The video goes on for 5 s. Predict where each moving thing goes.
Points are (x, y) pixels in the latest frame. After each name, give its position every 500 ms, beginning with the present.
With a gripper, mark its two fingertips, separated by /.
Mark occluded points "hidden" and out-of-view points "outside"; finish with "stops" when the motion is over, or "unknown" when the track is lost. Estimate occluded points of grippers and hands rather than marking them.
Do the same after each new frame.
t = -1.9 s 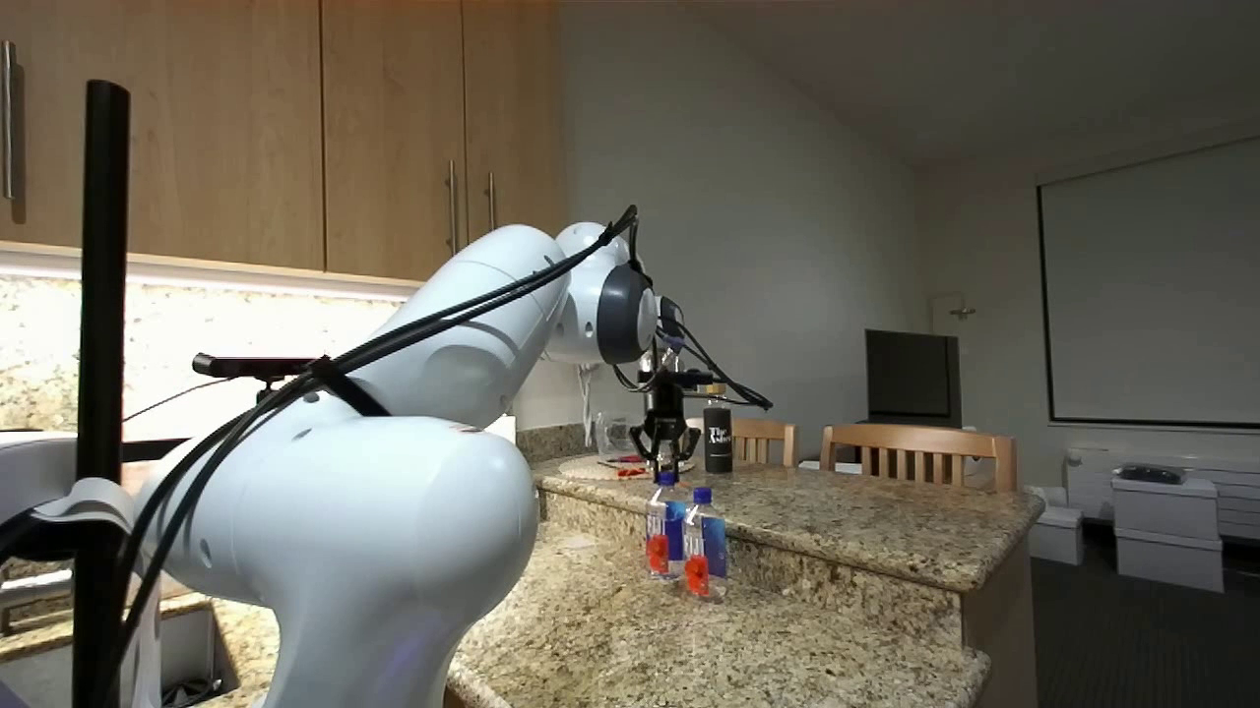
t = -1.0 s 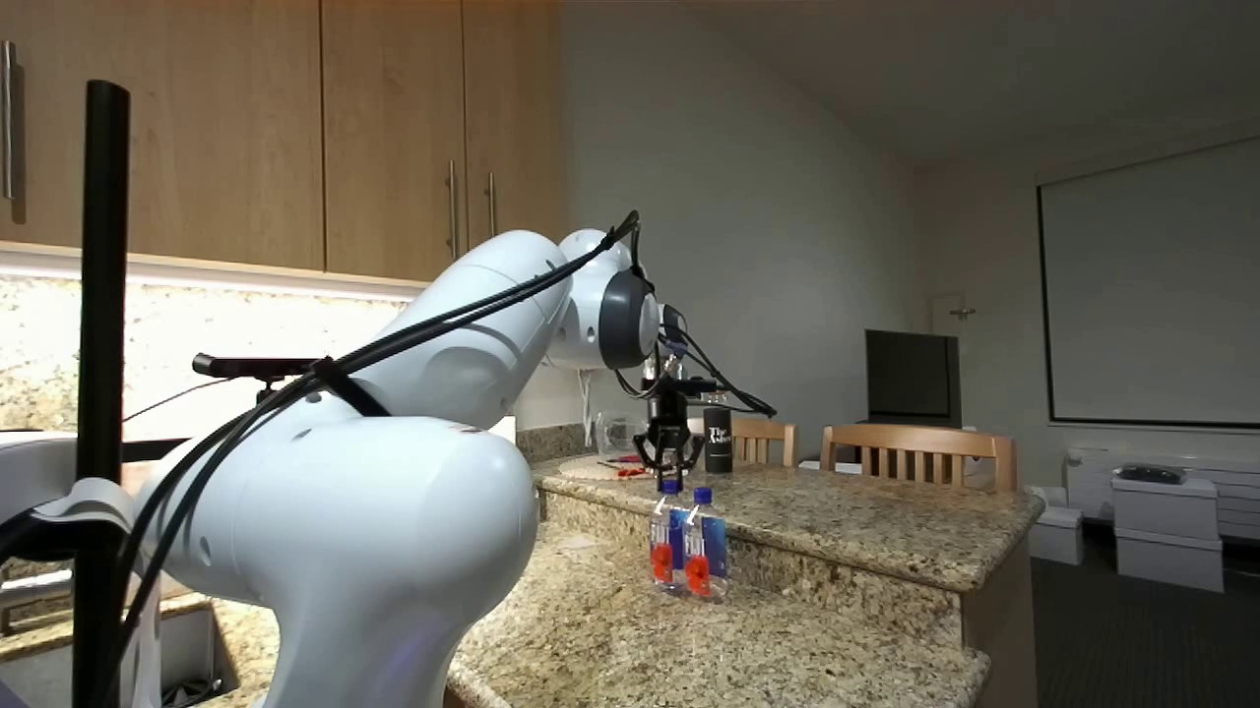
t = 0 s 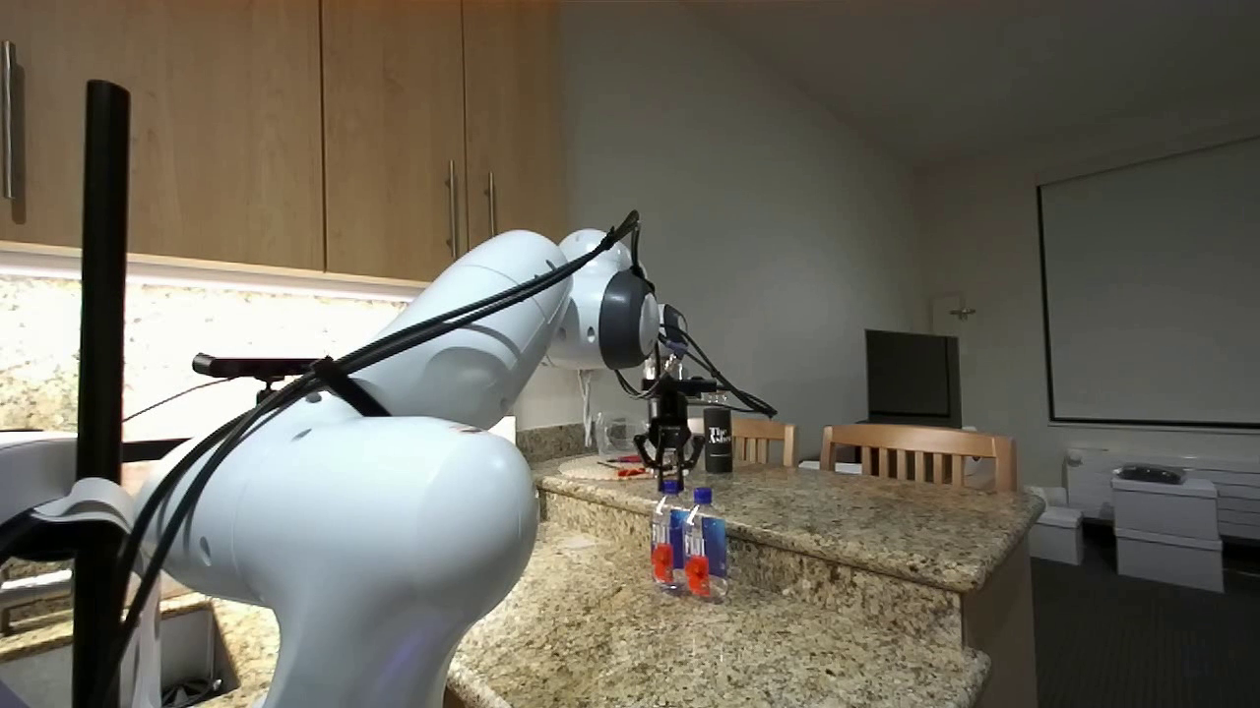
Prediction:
gripper: (681, 490)/(664, 490) (681, 490)/(663, 490) (690, 484)/(655, 485) (696, 480)/(649, 480) (688, 472)/(642, 470) (669, 455)/(626, 454) (661, 453)/(622, 453) (667, 468)/(637, 468) (677, 472)/(654, 473) (680, 491)/(658, 491) (680, 506)/(657, 501)

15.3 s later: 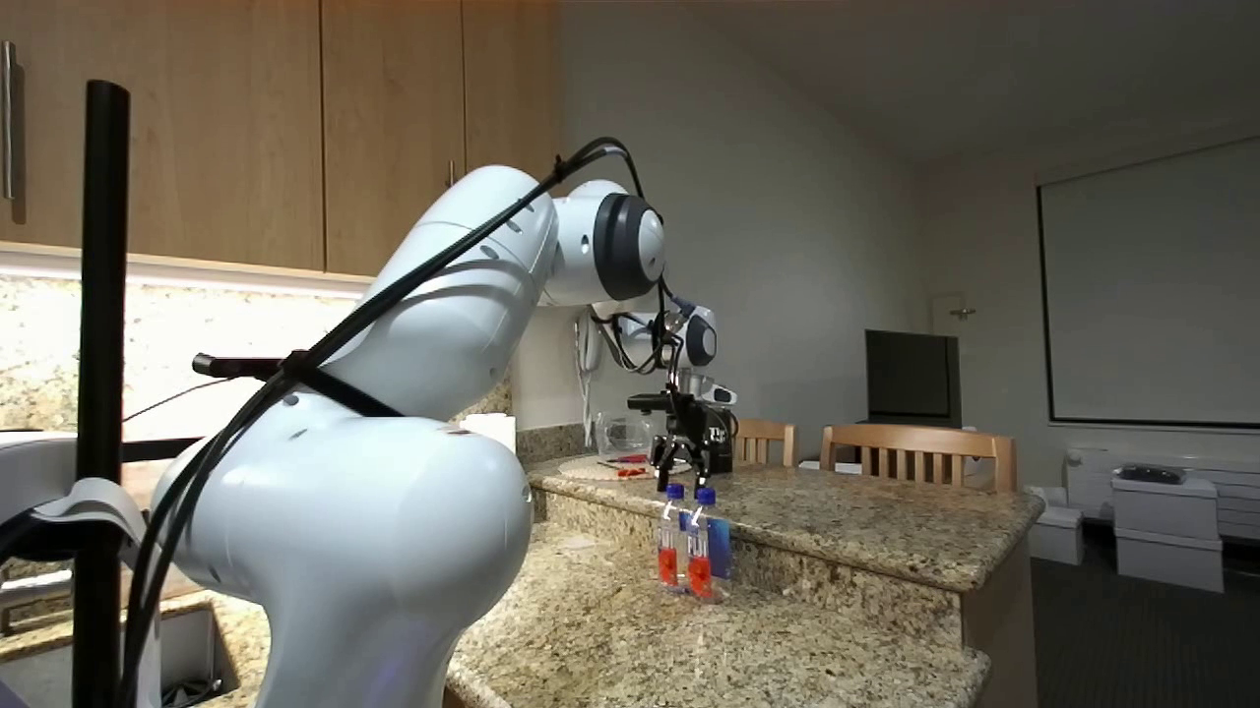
gripper: (698, 499)/(665, 492) (698, 474)/(664, 467) (677, 467)/(648, 461) (630, 505)/(617, 502) (619, 540)/(617, 539) (634, 554)/(631, 553) (644, 553)/(641, 552) (649, 553)/(646, 552) (650, 552)/(647, 550) (673, 543)/(670, 542) (677, 537)/(674, 535)

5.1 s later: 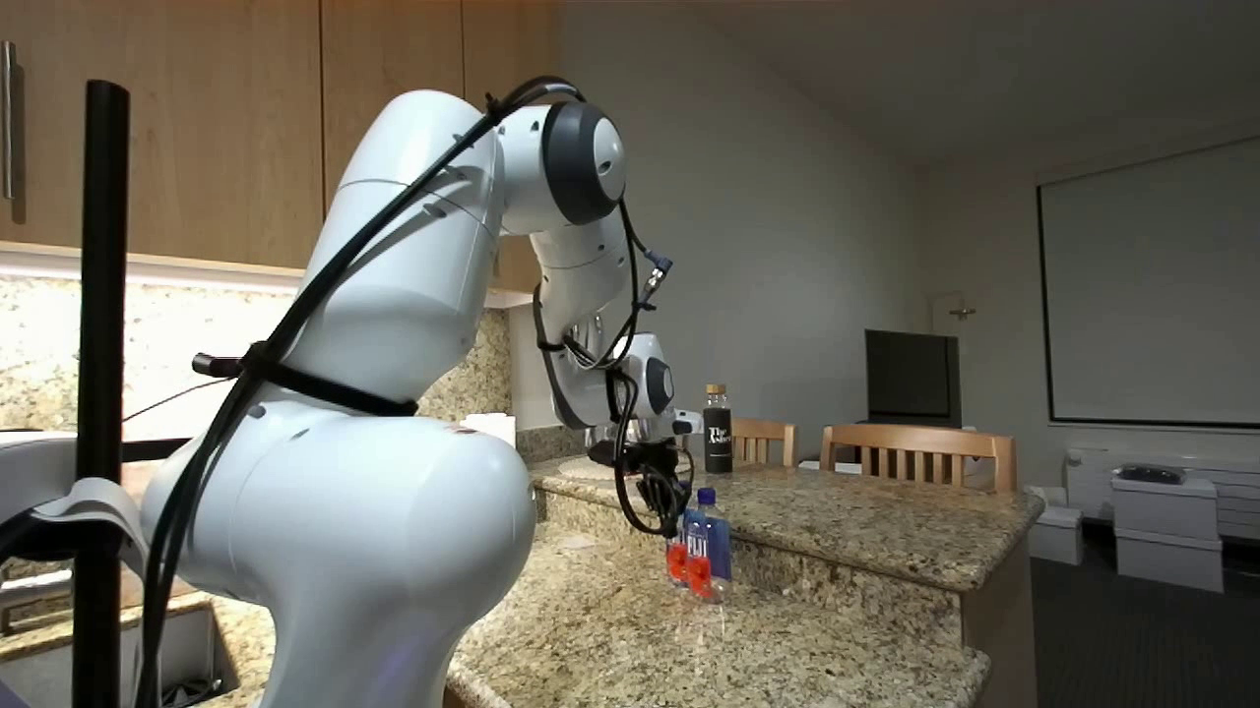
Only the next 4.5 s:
gripper: (672, 537)/(669, 535) (658, 553)/(655, 551) (669, 566)/(666, 564) (683, 560)/(681, 559) (689, 560)/(686, 559) (690, 561)/(688, 560) (695, 559)/(692, 558) stops

